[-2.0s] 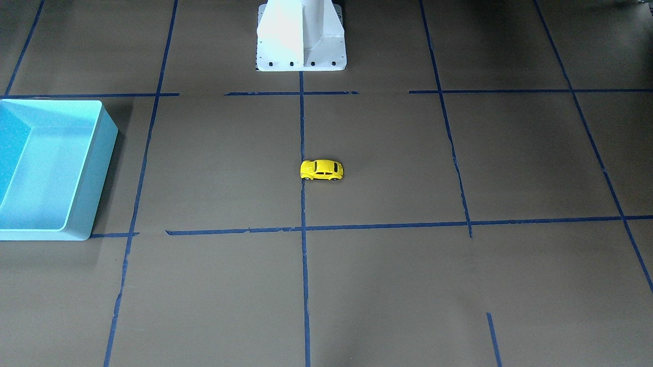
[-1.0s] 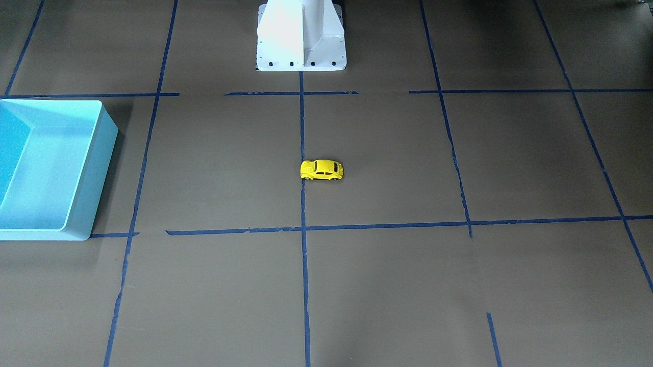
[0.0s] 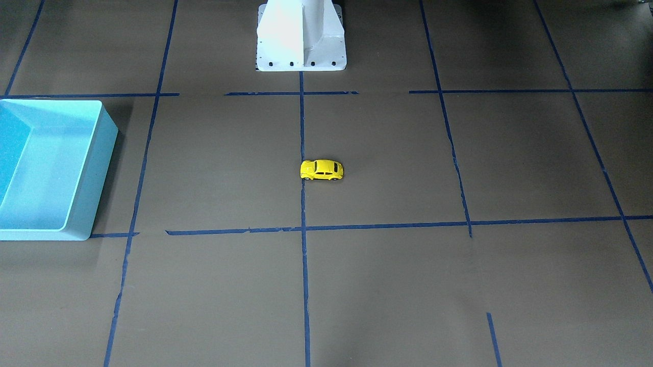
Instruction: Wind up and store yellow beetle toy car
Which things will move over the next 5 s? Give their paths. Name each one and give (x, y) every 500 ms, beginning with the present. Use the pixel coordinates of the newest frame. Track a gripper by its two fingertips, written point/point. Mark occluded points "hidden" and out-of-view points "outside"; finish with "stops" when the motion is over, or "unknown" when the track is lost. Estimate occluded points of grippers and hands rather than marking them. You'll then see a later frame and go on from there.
robot's left gripper: outside outside/(652, 143) (636, 181)/(591, 164) (524, 179)/(490, 152) (417, 151)/(395, 117) (353, 133)/(337, 97) (326, 142)/(318, 105) (320, 154)/(322, 119) (320, 163)/(325, 131) (325, 174)/(329, 144) (328, 182)/(332, 152)

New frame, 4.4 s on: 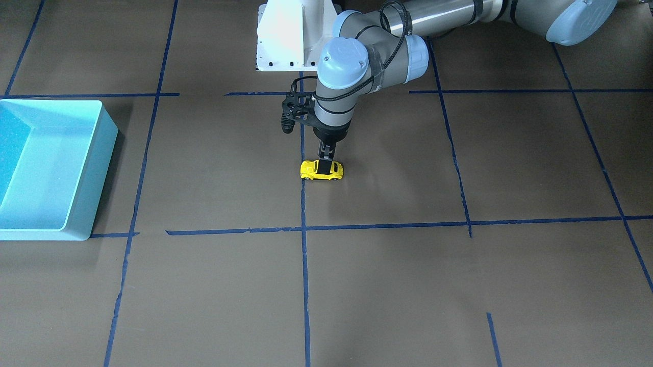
robot's left gripper: (323, 171)/(328, 141) (327, 180)/(331, 150) (328, 185)/(331, 155) (325, 185)/(328, 155) (324, 182)/(326, 161) (321, 179)/(322, 164) (320, 183)/(319, 168) (320, 186)/(320, 172) stops

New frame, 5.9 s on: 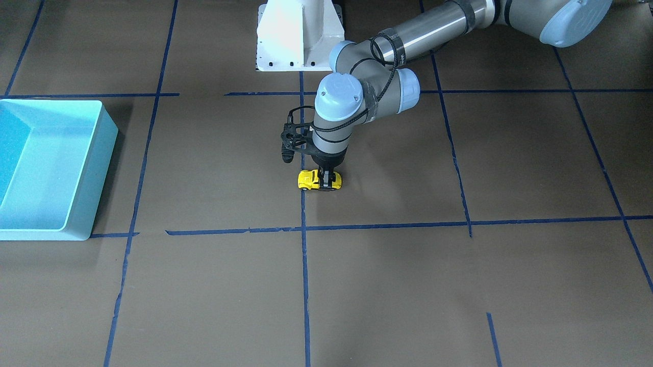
yellow beetle toy car: (319, 179) (320, 180) (322, 180) (324, 180) (327, 181) (331, 181) (334, 181) (333, 179) (328, 176) (323, 173) (323, 172)
robot's left gripper: (322, 188)/(323, 173) (323, 188)/(324, 173) (324, 188)/(324, 173) (326, 188)/(327, 174) (330, 188)/(331, 173) (333, 188)/(333, 173) (337, 189)/(337, 174) (342, 189)/(342, 174) (342, 188)/(342, 173) (327, 181)/(328, 167) (325, 179)/(326, 165)

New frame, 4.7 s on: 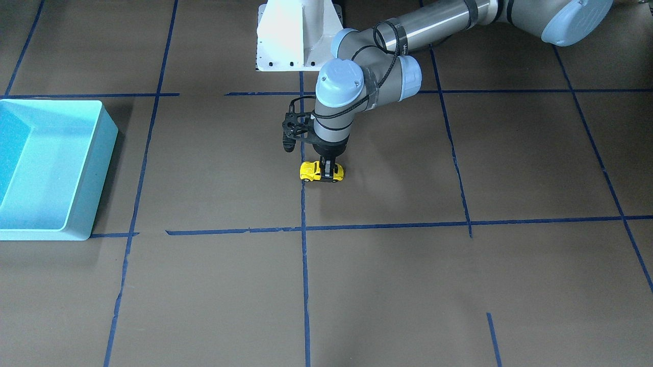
yellow beetle toy car: (321, 171) (324, 172) (328, 174) (333, 174) (337, 173) (340, 173) (343, 172) (348, 172) (352, 171) (354, 170) (322, 169)
robot's left gripper: (325, 180)/(325, 165) (326, 180)/(327, 165) (331, 181)/(332, 167) (337, 182)/(337, 167) (340, 181)/(341, 167) (344, 180)/(344, 166) (347, 180)/(347, 166) (351, 179)/(351, 165) (355, 179)/(355, 165) (357, 179)/(357, 165) (359, 182)/(359, 156)

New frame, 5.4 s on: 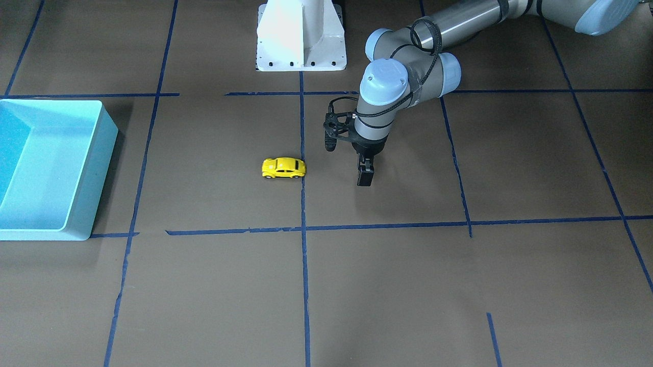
yellow beetle toy car: (284, 168) (198, 167) (147, 167) (136, 167) stops
robot's left gripper: (361, 184)/(361, 155) (363, 185)/(362, 156) (364, 185)/(363, 156) (366, 185)/(365, 155) (398, 195)/(392, 164) (484, 217)/(465, 183) (602, 224)/(566, 191) outside outside outside outside
robot's right gripper: outside outside outside outside outside outside outside (105, 121)/(82, 158) (138, 128)/(127, 161) (149, 138)/(144, 169) (148, 137)/(144, 167)

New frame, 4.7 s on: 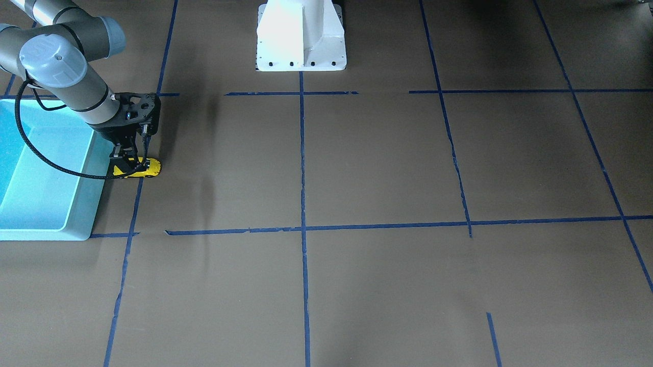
yellow beetle toy car: (137, 167) (137, 167) (137, 167) (137, 167) (137, 167) (137, 165) (137, 156) (98, 147) (58, 139) (33, 138) (44, 159)
robot's right gripper: (150, 137)/(146, 168) (145, 138)/(140, 169) (138, 144)/(132, 176) (142, 147)/(136, 178) (145, 147)/(140, 178) (146, 153)/(143, 174) (144, 150)/(140, 166) (111, 130)/(104, 149) (51, 120)/(46, 138) (36, 131)/(30, 148) (40, 159)/(34, 176)

